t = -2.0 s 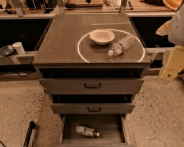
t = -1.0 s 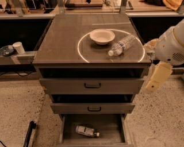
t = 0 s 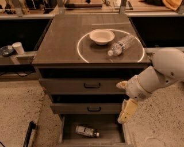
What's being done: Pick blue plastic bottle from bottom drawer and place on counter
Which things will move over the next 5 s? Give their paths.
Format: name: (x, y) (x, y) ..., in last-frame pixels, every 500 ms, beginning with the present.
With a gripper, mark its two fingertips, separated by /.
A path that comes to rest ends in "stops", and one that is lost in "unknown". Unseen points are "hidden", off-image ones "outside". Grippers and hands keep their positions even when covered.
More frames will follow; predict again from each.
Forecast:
robot gripper: (116, 86)/(120, 122) (110, 94)/(113, 132) (104, 103)/(106, 141) (103, 103)/(101, 142) (101, 103)/(99, 140) (95, 113)/(96, 144) (90, 123)/(93, 146) (90, 122)/(94, 146) (92, 121)/(95, 146) (92, 120)/(93, 145) (92, 120)/(90, 143)

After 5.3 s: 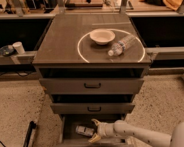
blue plastic bottle with white label: (87, 131) (87, 131) (87, 131) (87, 131) (87, 131) (87, 131) (87, 131) (87, 131) (84, 130) (81, 134) (75, 138)
robot gripper: (92, 120)/(89, 141) (92, 121)/(89, 140) (91, 122)/(88, 139) (91, 122)/(88, 138) (91, 122)/(88, 138) (91, 124)/(89, 138) (91, 127)/(89, 137) (90, 126)/(89, 136) (89, 125)/(88, 136) (85, 126)/(87, 139) (80, 128)/(85, 144)

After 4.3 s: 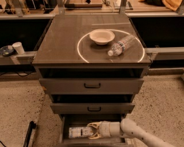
blue plastic bottle with white label: (83, 132) (77, 136) (78, 127) (83, 114) (87, 109) (92, 99) (98, 83) (100, 64) (96, 44) (84, 39) (77, 38)
robot gripper: (87, 125)/(88, 138) (82, 127)/(86, 142) (84, 117)/(88, 133) (89, 104)/(92, 121) (92, 99)/(95, 115) (98, 90)/(100, 107) (104, 74)/(106, 90) (107, 54)/(109, 70) (104, 33)/(107, 50) (93, 31)/(93, 45) (85, 32)/(84, 44)

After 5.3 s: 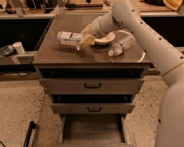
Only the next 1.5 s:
blue plastic bottle with white label: (73, 39) (70, 43) stops
robot gripper: (81, 34)/(80, 45) (78, 37)/(77, 48) (80, 32)/(78, 51) (82, 28)/(78, 55)

